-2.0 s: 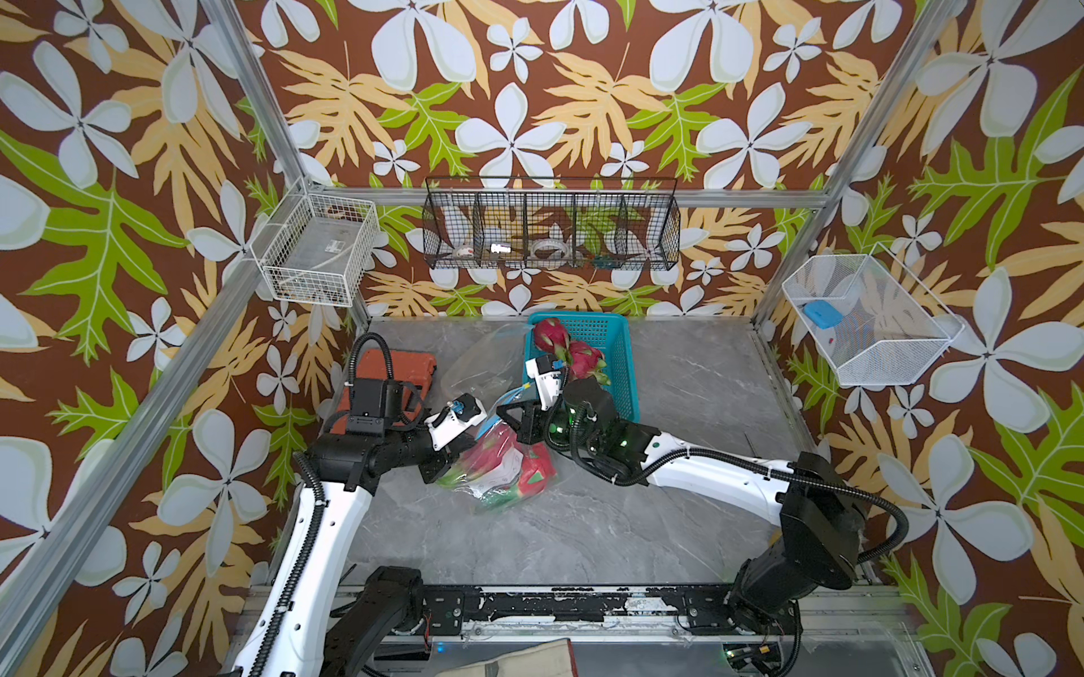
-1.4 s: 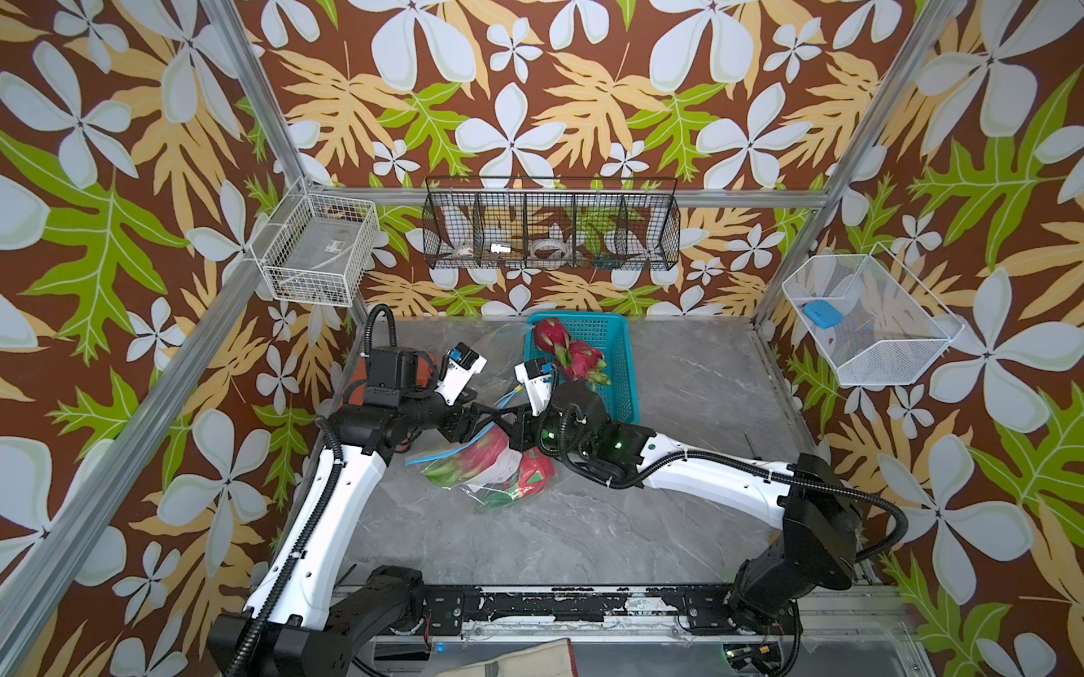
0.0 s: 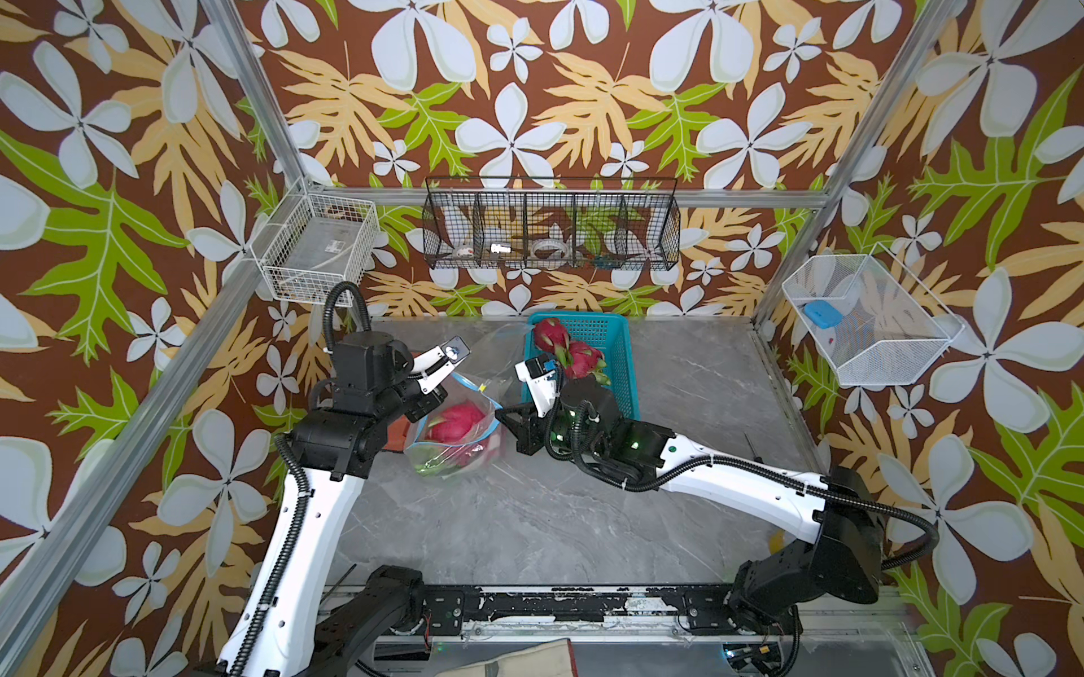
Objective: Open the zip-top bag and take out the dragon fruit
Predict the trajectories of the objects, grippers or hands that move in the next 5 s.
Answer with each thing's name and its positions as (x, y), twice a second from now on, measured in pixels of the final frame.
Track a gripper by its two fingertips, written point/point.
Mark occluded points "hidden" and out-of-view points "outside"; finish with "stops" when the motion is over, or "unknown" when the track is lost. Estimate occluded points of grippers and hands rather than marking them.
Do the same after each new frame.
clear zip-top bag with blue seal: (454, 430) (464, 457) (468, 453) (470, 452) (466, 453) (466, 452) (476, 454) (478, 452) stops
large pink dragon fruit: (452, 435) (469, 457) (474, 457) (478, 459) (476, 462) (478, 459) (486, 452) (486, 458) (489, 461) (493, 454) (494, 443)
small red dragon fruit with green tip: (447, 425) (447, 452) (454, 446) (457, 442) (456, 440) (456, 433) (463, 425) stops
robot's left gripper: (432, 363)/(433, 365) (450, 419)/(451, 420) (482, 414)/(483, 415) (489, 408)/(490, 409) (499, 412)/(499, 413) (502, 413)/(503, 414) (440, 420)/(458, 441) (452, 462)/(465, 480) (464, 463)/(475, 479) (412, 448)/(434, 472) (413, 454)/(430, 468)
robot's right gripper: (498, 414)/(498, 414) (513, 437)/(514, 437) (525, 451)/(534, 444) (493, 465)/(508, 453) (495, 478)/(512, 462) (493, 478)/(503, 470) (504, 486)/(519, 473) (494, 486)/(508, 472) (492, 487)/(506, 476) (511, 473)/(512, 472) (509, 473)/(511, 472)

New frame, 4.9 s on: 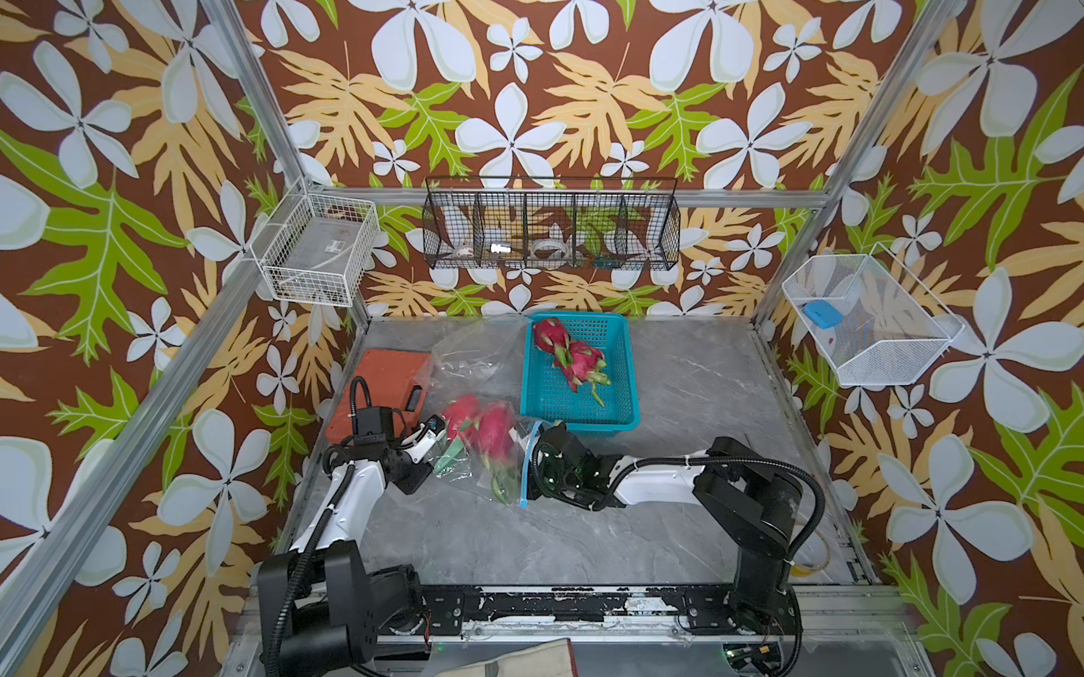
clear zip-top bag with blue seal: (483, 447) (480, 443) (484, 446) (498, 465) (496, 468) (492, 465) (488, 462) (488, 467) (479, 476) (469, 482) (469, 482)
large pink dragon fruit: (495, 443) (492, 441) (499, 446) (516, 466) (516, 469) (515, 465) (513, 460) (522, 478) (519, 503) (513, 519) (512, 518)
small red dragon fruit with green tip: (459, 421) (463, 421) (469, 423) (482, 437) (481, 439) (478, 438) (474, 437) (480, 440) (471, 444) (457, 445) (457, 445)
robot's left gripper: (411, 458)/(428, 473) (426, 444)/(428, 445) (413, 451)/(414, 453) (390, 447)/(392, 448) (423, 459)/(447, 481) (432, 459)/(433, 461) (409, 462)/(410, 463) (414, 456)/(415, 457) (391, 447)/(392, 448) stops
robot's right gripper: (510, 473)/(511, 472) (504, 467)/(505, 466) (519, 479)/(520, 478) (541, 502)/(542, 501) (533, 502)/(534, 501) (530, 496)/(531, 495) (535, 497)/(536, 496) (549, 523)/(550, 522) (558, 531)/(561, 526) (548, 553)/(558, 527) (513, 536)/(533, 502)

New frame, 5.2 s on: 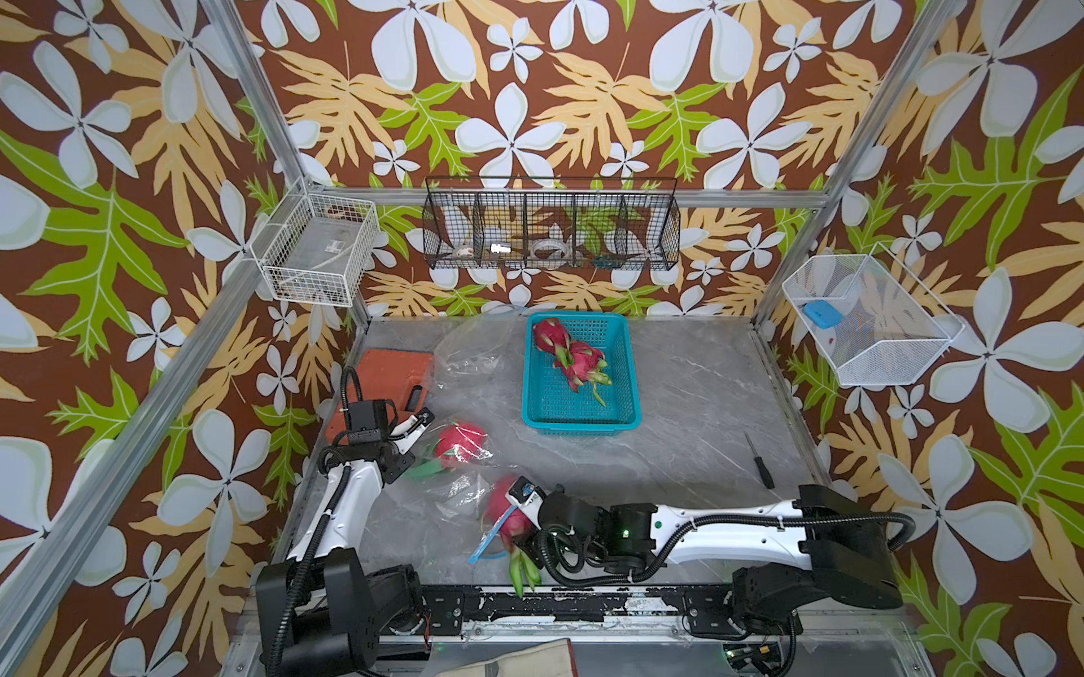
clear zip-top bag with blue seal: (469, 482) (469, 476) (471, 472) (473, 477) (477, 479) (480, 482) (484, 485) (490, 487) (492, 485) (493, 481) (491, 476)
large pink dragon fruit: (512, 518) (515, 502) (517, 493) (534, 508) (567, 452) (578, 393) (568, 377) (566, 394) stops
robot's left gripper: (392, 450)/(393, 451) (391, 452)/(392, 454) (392, 455)/(393, 456) (391, 455)/(392, 456) (392, 455)/(393, 456) (392, 454)/(393, 455) (393, 454)/(394, 455) (401, 460)/(402, 461) (407, 464)/(408, 465) (415, 466)/(416, 467) (431, 466)/(432, 467)
robot's right gripper: (514, 539)/(533, 510) (531, 525)/(547, 508) (538, 508)/(547, 499) (551, 507)/(552, 507) (584, 492)/(584, 492) (595, 383)/(595, 382) (563, 371)/(563, 371) (566, 364)/(605, 345) (582, 481)/(603, 461) (562, 508)/(577, 493) (504, 486)/(524, 467)

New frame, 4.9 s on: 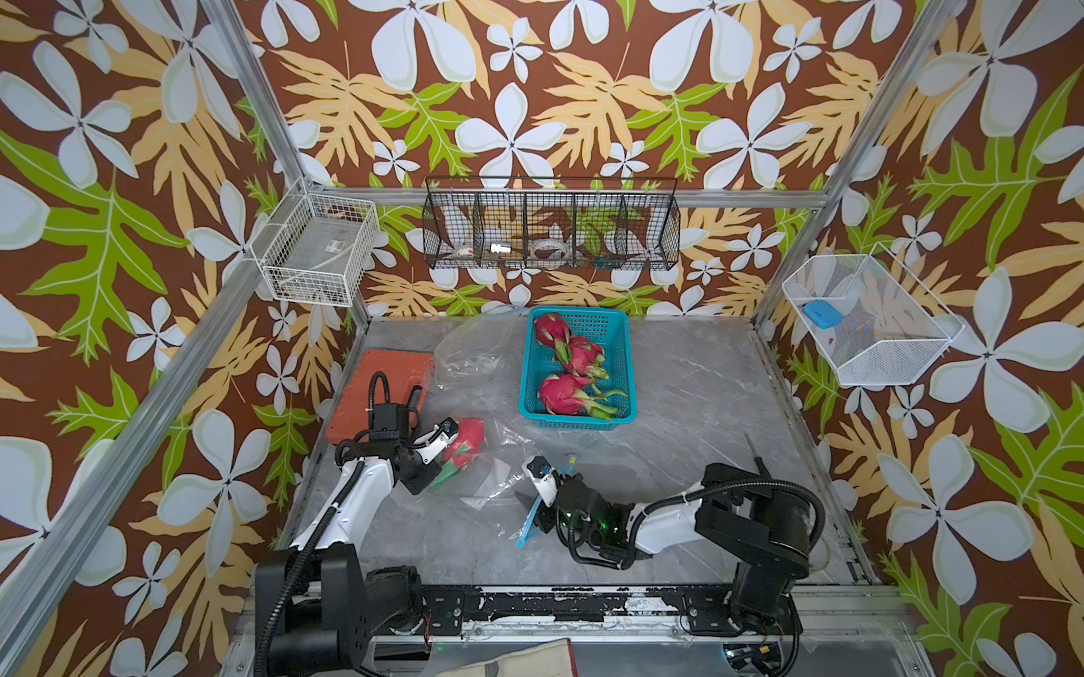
clear zip-top bag with blue seal: (493, 477) (484, 469) (475, 463) (469, 462) (468, 456) (468, 452) (468, 449) (468, 446) (464, 443) (461, 439) (454, 437)
small red dragon fruit with green tip: (462, 443) (466, 443) (465, 441) (459, 444) (462, 435) (463, 428) (461, 425) (460, 423) (456, 420) (453, 419) (444, 419)
robot's left gripper: (427, 466)/(428, 467) (440, 465)/(441, 466) (446, 472)/(446, 473) (424, 481)/(425, 482) (447, 474)/(448, 475) (451, 470)/(452, 471) (426, 467)/(427, 468) (432, 468)/(433, 469) stops
robot's right gripper: (517, 493)/(533, 476) (475, 489)/(494, 467) (456, 477)/(478, 456) (474, 469)/(493, 456) (455, 474)/(475, 456) (462, 459)/(468, 455) (480, 454)/(483, 453) (467, 461)/(474, 454) (451, 463)/(454, 459) (462, 456)/(472, 451) (448, 452)/(459, 447)

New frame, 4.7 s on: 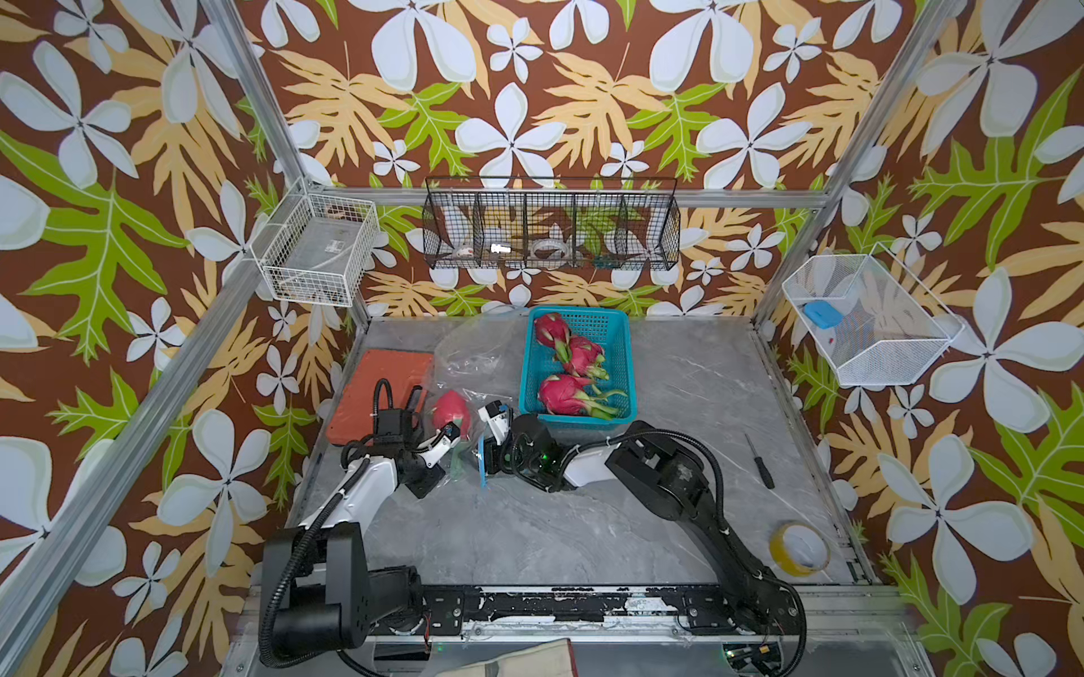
robot's left gripper: (432, 472)/(433, 473) (433, 472)/(434, 473) (434, 470)/(435, 471) (427, 467)/(428, 468) (400, 426)/(418, 442) (434, 439)/(442, 446) (445, 430)/(447, 432) (441, 434)/(453, 446) (452, 431)/(453, 432) (443, 440)/(456, 453) (451, 437)/(452, 438)
robot's right gripper: (459, 454)/(469, 450) (444, 453)/(454, 448) (448, 450)/(449, 450) (474, 455)/(475, 455) (472, 453)/(477, 451) (463, 441)/(470, 439) (460, 436)/(469, 433) stops

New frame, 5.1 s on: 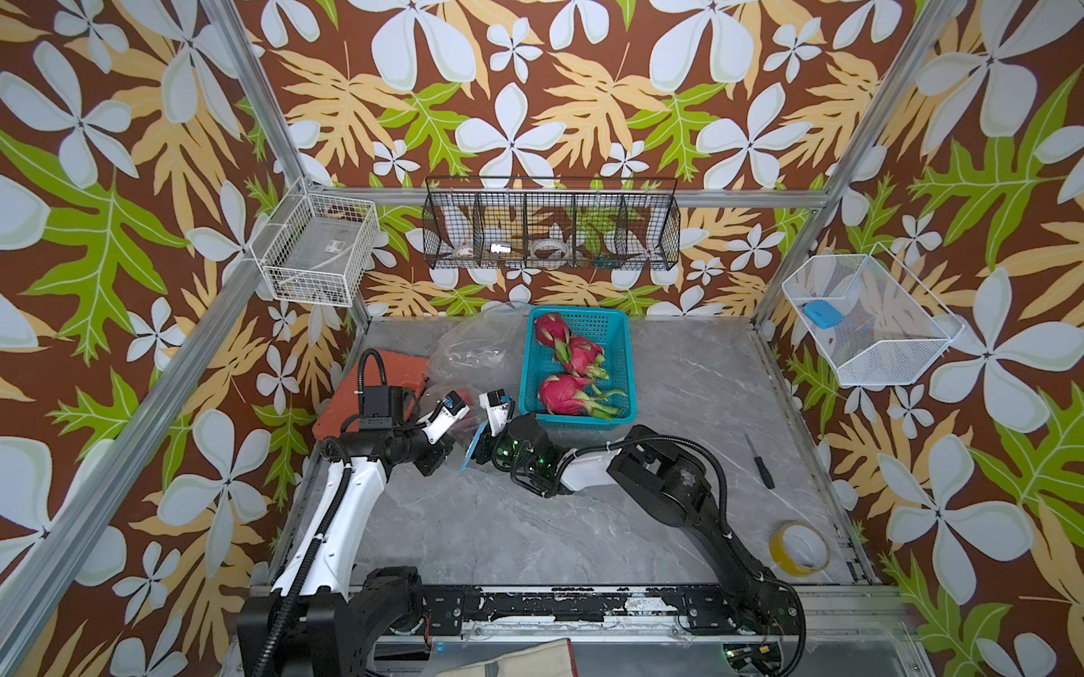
small red dragon fruit with green tip: (452, 415) (451, 411) (445, 408) (439, 408) (436, 413) stops
robot's left gripper: (452, 440)/(453, 441) (431, 429)/(438, 435) (421, 410)/(436, 419) (435, 422)/(437, 423) (430, 426)/(431, 428) (421, 435)/(422, 436) stops
robot's right gripper: (452, 433)/(460, 430) (446, 431)/(458, 427) (450, 416)/(462, 414) (441, 406)/(454, 405) (460, 419)/(460, 419) (451, 420)/(463, 418) (441, 414)/(445, 413) (452, 416)/(453, 416) (443, 413)/(458, 409) stops

